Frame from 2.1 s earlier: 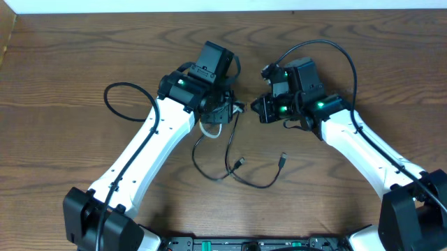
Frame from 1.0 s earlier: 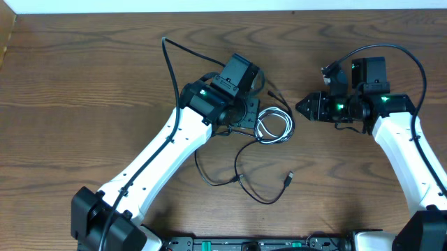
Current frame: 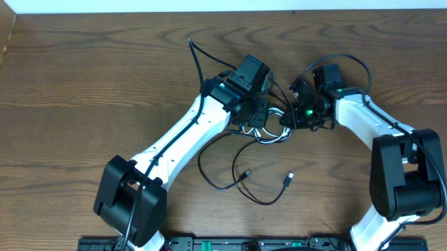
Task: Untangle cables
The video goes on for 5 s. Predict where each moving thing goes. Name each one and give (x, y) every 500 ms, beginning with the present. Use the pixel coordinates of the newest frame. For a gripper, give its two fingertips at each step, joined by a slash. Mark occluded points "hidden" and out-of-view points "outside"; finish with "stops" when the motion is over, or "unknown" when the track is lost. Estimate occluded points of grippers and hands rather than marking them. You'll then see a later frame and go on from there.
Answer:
white cable: (272, 127) (273, 122) (288, 109) (291, 106) (292, 105) (293, 104) (295, 104) (297, 104) (300, 106) (306, 101) (309, 104)
black cable with small plugs: (244, 139) (244, 136) (255, 128) (259, 125) (259, 125) (261, 125) (263, 124) (265, 124) (266, 124) (269, 121) (274, 123)
black cable with large USB plug: (263, 153) (260, 150) (267, 141) (268, 139) (269, 139) (270, 139) (272, 138) (273, 138) (275, 139) (278, 136) (283, 136)
robot's left gripper: (254, 117)/(264, 118) (268, 121)/(277, 124) (288, 118)/(296, 122) (282, 110)/(290, 114) (289, 114)/(296, 119) (289, 112)/(293, 117) (294, 119)/(298, 124) (298, 118)/(301, 123) (307, 122)/(309, 128) (307, 124)/(308, 125) (315, 121)/(317, 125)
robot's right gripper: (281, 121)/(286, 121) (286, 107)/(286, 107) (291, 105)/(291, 105) (296, 103)/(296, 103) (296, 103)/(296, 103) (299, 101)/(299, 101) (299, 101)/(299, 101) (299, 101)/(299, 101) (299, 101)/(299, 101) (307, 94)/(307, 94) (307, 94)/(307, 94)

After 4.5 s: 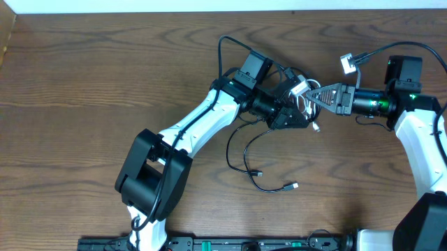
white cable: (306, 101) (309, 104) (312, 106) (314, 109) (300, 113) (286, 118) (274, 121) (271, 118) (275, 99) (289, 101) (294, 122)
black cable with small plugs: (269, 121) (274, 123) (278, 125) (283, 127) (274, 129) (265, 131) (258, 133) (257, 133) (255, 131) (276, 129) (281, 136)
black cable with large USB plug: (278, 136) (283, 136) (288, 135) (293, 135) (280, 139) (267, 143) (257, 146) (254, 147) (251, 144) (270, 147) (273, 159)
robot's left gripper: (307, 124)/(308, 125) (315, 121)/(317, 125) (310, 116)/(311, 116) (291, 105)/(291, 105) (270, 95)/(271, 96) (250, 98)/(251, 99) (237, 104)/(238, 104) (237, 111)/(238, 111) (247, 109)/(261, 112) (267, 102)/(284, 110) (266, 98)/(285, 106)
robot's right gripper: (307, 94)/(307, 94) (307, 94)/(307, 94) (310, 95)/(310, 95) (347, 113)/(347, 113) (332, 122)/(350, 131) (307, 113)/(317, 115) (289, 119)/(297, 123) (283, 127)/(286, 128) (282, 109)/(282, 109) (291, 107)/(291, 107) (289, 102)/(289, 102)

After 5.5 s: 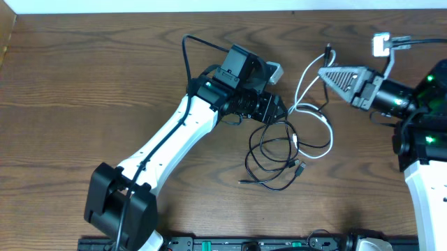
white cable: (312, 106) (329, 85) (333, 87) (341, 88) (342, 88) (337, 90) (312, 103) (314, 92) stops
black cable with small plugs: (293, 129) (300, 113) (315, 101) (317, 99) (316, 97) (302, 101) (238, 125) (203, 101) (197, 89) (193, 87) (193, 95)
black cable with large USB plug: (273, 159) (285, 149) (291, 149) stops
robot's left gripper: (273, 107)/(287, 113) (290, 121)/(303, 127) (276, 110)/(290, 115) (277, 93)/(298, 101) (287, 94)/(303, 103) (274, 104)/(275, 105) (230, 74)/(231, 74) (220, 54)/(222, 54) (177, 28)/(179, 29) (198, 32)/(200, 32) (205, 39)/(206, 38)
robot's right gripper: (320, 70)/(320, 70) (355, 45)/(355, 45) (369, 46)/(369, 46) (364, 50)/(364, 50) (363, 52)/(363, 52) (372, 51)/(371, 51) (355, 71)/(356, 82) (334, 91)/(347, 100) (316, 91)/(329, 93) (269, 110)/(277, 92) (228, 125)/(230, 98)

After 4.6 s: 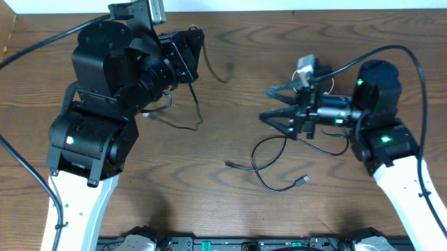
black cable with small plugs: (192, 87) (194, 97) (195, 106) (206, 123) (203, 112) (261, 81) (319, 51) (399, 50) (434, 63) (434, 67) (431, 61)
robot's left gripper: (200, 34)/(201, 34) (205, 42)/(206, 41) (205, 57)/(207, 56) (205, 60)/(206, 59) (202, 72)/(209, 67) (193, 70)/(202, 65) (146, 67)/(161, 56) (146, 68)/(161, 58) (146, 71)/(162, 61) stops
robot's right gripper: (259, 115)/(265, 93) (221, 125)/(222, 101) (202, 113)/(202, 109) (202, 110)/(202, 110) (202, 103)/(202, 103) (212, 92)/(212, 92) (298, 23)/(298, 23) outside outside outside outside

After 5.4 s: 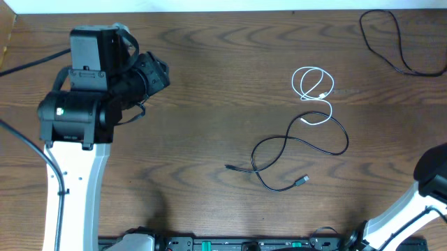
white cable: (314, 93) (314, 93) (314, 93) (317, 73) (375, 57) (435, 98) (440, 122) (440, 126) hidden (441, 120) (441, 120)
robot's left gripper: (150, 75)/(166, 66) (175, 81)/(191, 76) (179, 83)/(194, 79) stops
robot's right gripper: outside (340, 47)/(364, 58) (311, 77)/(318, 80) (317, 39)/(317, 39) outside outside outside outside (324, 83)/(348, 92) (280, 116)/(299, 121) (261, 139)/(285, 151)

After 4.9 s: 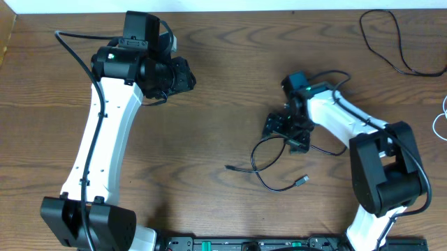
black cable with large USB plug: (293, 151) (289, 136) (285, 122) (316, 83) (382, 75) (427, 105) (430, 108) stops
robot's left gripper: (179, 84)/(194, 80) (179, 85)/(194, 81) (179, 86)/(194, 82) (179, 87)/(194, 82) (179, 85)/(194, 81) (179, 83)/(195, 79) (179, 81)/(195, 78) (158, 84)/(192, 81) (153, 87)/(192, 84) stops
robot's right gripper: (264, 138)/(289, 150) (250, 148)/(270, 159) (253, 147)/(253, 147) (314, 63)/(314, 63) (446, 54)/(446, 54) outside (439, 48)/outside (368, 51)/(403, 64) (353, 89)/(392, 101) (353, 95)/(391, 107) (367, 104)/(412, 111)

